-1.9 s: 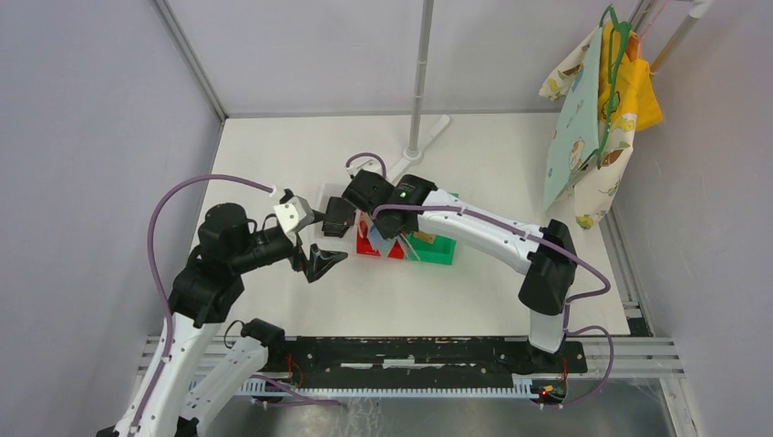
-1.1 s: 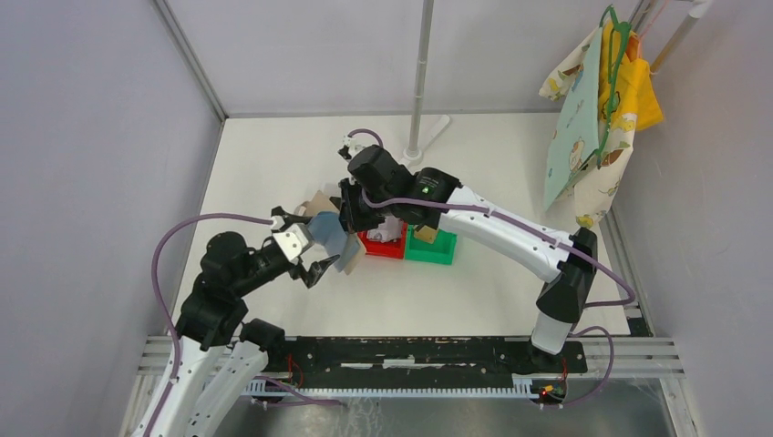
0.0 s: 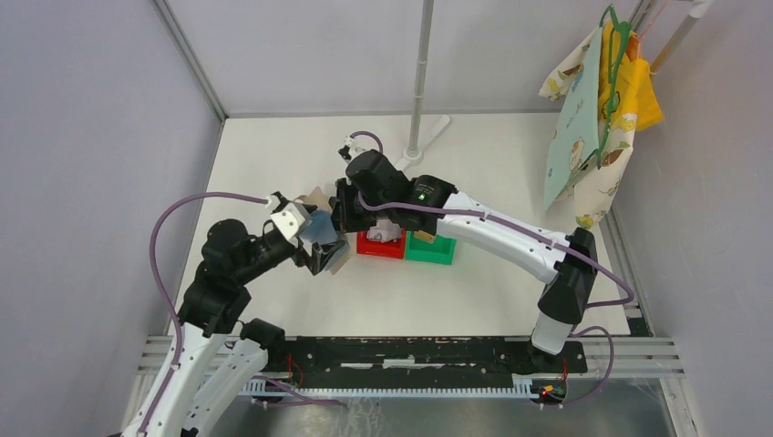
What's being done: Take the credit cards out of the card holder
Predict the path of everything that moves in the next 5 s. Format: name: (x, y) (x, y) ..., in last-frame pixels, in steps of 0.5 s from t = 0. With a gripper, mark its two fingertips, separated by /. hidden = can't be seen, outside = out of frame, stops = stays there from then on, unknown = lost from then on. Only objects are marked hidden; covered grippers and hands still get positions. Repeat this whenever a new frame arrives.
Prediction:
tan card holder with blue sleeves: (324, 229) (327, 229) (335, 235) (349, 220) (351, 217) (353, 214) (355, 213) (356, 211) (356, 206) (354, 203) (352, 200)
robot's left gripper: (318, 206)/(343, 237) (294, 205)/(324, 234) (293, 198)/(326, 224) (319, 208)/(345, 232) (329, 207)/(350, 227) (351, 211)/(351, 211) (353, 209)/(353, 209) stops
robot's right gripper: (329, 227)/(329, 227) (334, 226)/(334, 226) (342, 231)/(342, 231) (355, 214)/(355, 214) (358, 210)/(358, 210) (364, 213)/(364, 213) (381, 240)/(382, 230) (393, 237)/(393, 234) (396, 241)/(396, 235) (395, 235)/(396, 232) (389, 227)/(389, 224)

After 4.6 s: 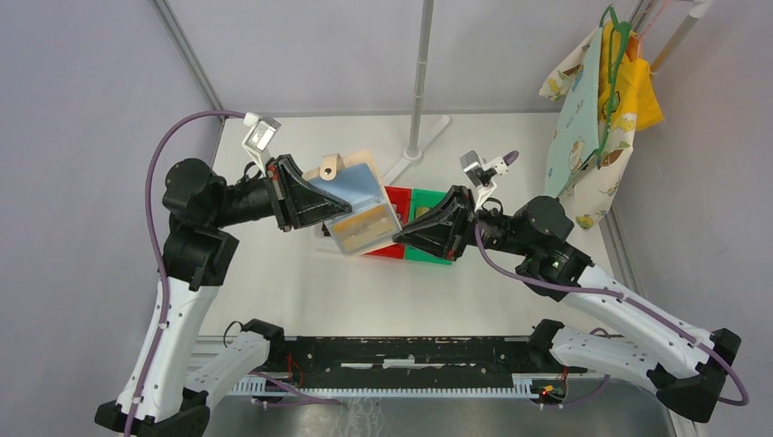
tan card holder with blue sleeves: (354, 203) (352, 200) (351, 197) (351, 203) (352, 220) (355, 225) (360, 216) (364, 209) (366, 204) (366, 214) (364, 229)
robot's left gripper: (352, 205)/(352, 205) (350, 205)/(350, 205) (350, 205)/(350, 205) (350, 209)/(350, 209) (352, 224)/(352, 224) (351, 237)/(351, 237) (350, 221)/(350, 244) (349, 232)/(346, 254) (351, 219)/(350, 225) (351, 223)/(351, 223) (346, 246)/(346, 246)
robot's right gripper: (394, 234)/(394, 231) (389, 226)/(389, 223) (391, 220)/(392, 212) (390, 231)/(393, 208) (379, 211)/(385, 169) (361, 220)/(361, 212) (364, 201)/(364, 201) (383, 184)/(383, 184) (380, 193)/(380, 193) (384, 196)/(389, 182) (364, 219)/(372, 194)

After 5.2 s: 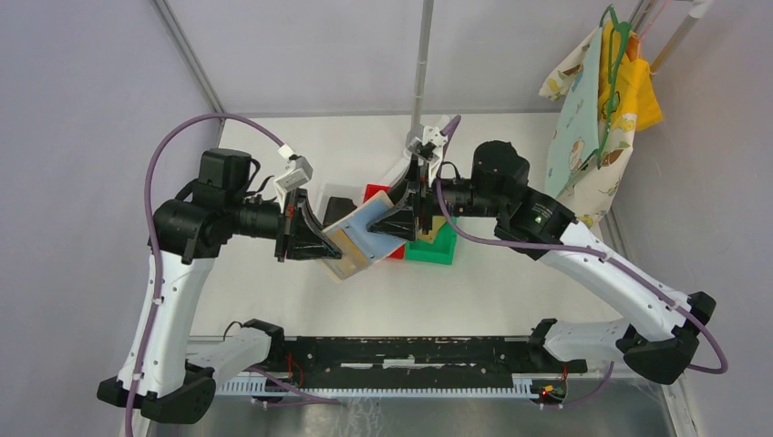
tan card holder with blue sleeves: (366, 234) (365, 235) (364, 235) (364, 231) (362, 227) (360, 227) stops
robot's left gripper: (343, 251)/(343, 252) (343, 245)/(345, 263) (347, 241)/(348, 250) (352, 246)/(352, 248) (352, 236)/(352, 237) (350, 236)/(350, 237) (350, 237)/(350, 237) (351, 238)/(351, 239) (350, 236)/(350, 236) (347, 232)/(348, 233) (348, 238)/(350, 240)
robot's right gripper: (368, 224)/(372, 207) (370, 224)/(370, 224) (388, 218)/(388, 218) (389, 211)/(396, 190) (390, 200)/(398, 178) (367, 235)/(369, 226) (369, 229)/(371, 221) (362, 228)/(363, 224) (358, 226)/(358, 223) stops

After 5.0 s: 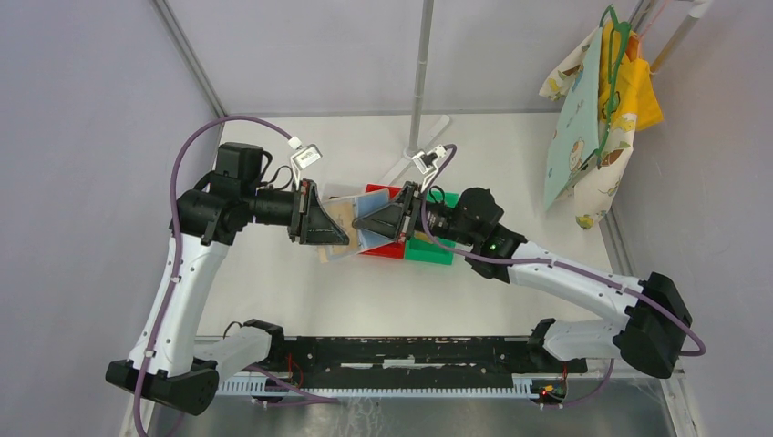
tan card holder with blue sleeves: (355, 223) (353, 225) (350, 226) (343, 226) (339, 226) (343, 227) (348, 228) (350, 227) (354, 226) stops

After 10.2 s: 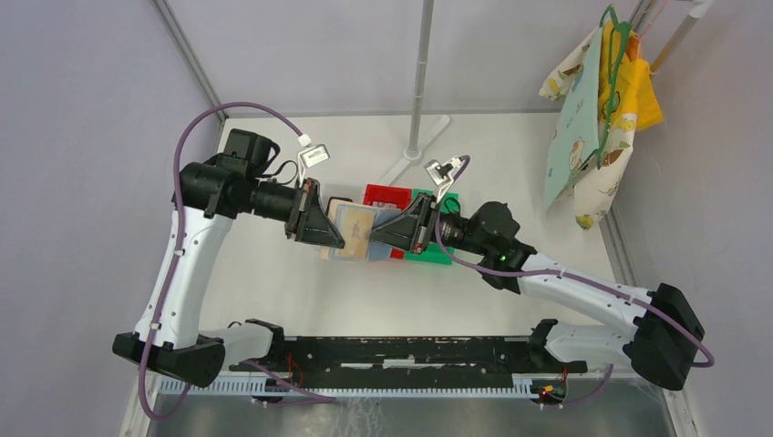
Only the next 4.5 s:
tan card holder with blue sleeves: (360, 232) (358, 229) (362, 233) (369, 239) (373, 244) (371, 249) (381, 243) (376, 241) (370, 240) (364, 238)
robot's left gripper: (345, 243)/(346, 243) (343, 240)/(343, 241) (346, 244)/(346, 245) (348, 249)/(348, 250) (348, 256)/(347, 258) (348, 260)/(347, 262) (353, 250)/(352, 251) (353, 239)/(353, 240) (343, 242)/(343, 244) (343, 244)/(344, 248)
robot's right gripper: (366, 234)/(367, 232) (361, 231)/(362, 230) (372, 236)/(372, 236) (393, 242)/(396, 233) (405, 224)/(420, 189) (392, 237)/(399, 214) (410, 235)/(410, 235) (370, 243)/(380, 220) (363, 240)/(379, 222) (367, 240)/(367, 240)

